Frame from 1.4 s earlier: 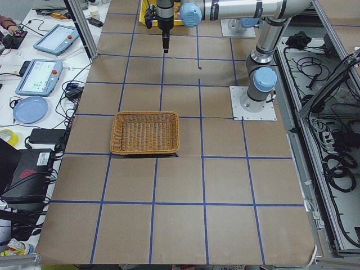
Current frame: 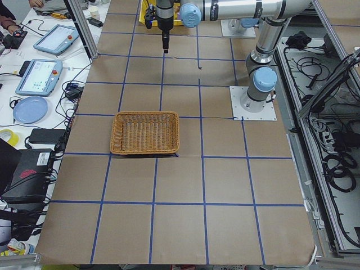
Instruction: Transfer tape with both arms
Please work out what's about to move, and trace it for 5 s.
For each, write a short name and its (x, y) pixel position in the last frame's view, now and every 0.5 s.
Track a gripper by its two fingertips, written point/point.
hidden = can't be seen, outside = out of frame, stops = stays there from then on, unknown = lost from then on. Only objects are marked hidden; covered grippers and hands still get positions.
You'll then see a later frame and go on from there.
robot's right gripper: outside outside outside outside outside (165, 8)/(164, 1) (170, 14)/(170, 10) (170, 13)/(170, 11) (165, 4)/(165, 2) (160, 7)/(160, 5) (162, 29)/(162, 27)

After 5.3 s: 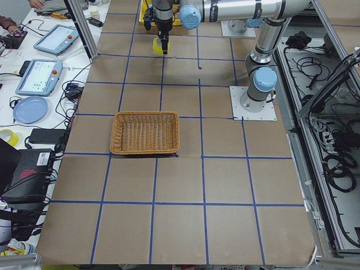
yellow tape roll: (161, 46) (161, 49) (162, 52) (162, 55) (162, 55) (162, 55) (162, 55) (162, 55) (161, 56) (160, 58) (159, 60)
robot's left gripper: (166, 55)/(166, 43) (166, 55)/(166, 43) (168, 55)/(168, 44) (168, 51)/(167, 39) (167, 47)/(166, 35) (164, 52)/(164, 41) (165, 60)/(164, 49) (164, 64)/(163, 53) (163, 63)/(163, 57) (163, 60)/(162, 57) (159, 66)/(159, 64)
robot's right gripper: (163, 43)/(164, 41) (164, 50)/(164, 48) (159, 42)/(161, 34) (165, 10)/(166, 1) outside outside stops

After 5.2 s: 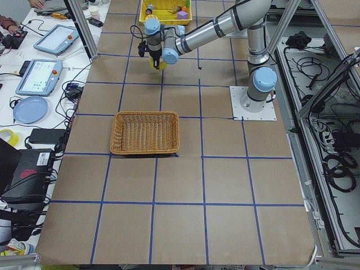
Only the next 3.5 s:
yellow tape roll: (158, 61) (153, 75) (152, 93) (152, 112) (152, 131) stops
robot's left gripper: (158, 69)/(158, 66) (152, 83)/(152, 80) (152, 110)/(153, 107) (152, 130)/(153, 127) (149, 140)/(150, 136) (143, 142)/(147, 130) (141, 111)/(143, 99) (155, 80)/(156, 68)

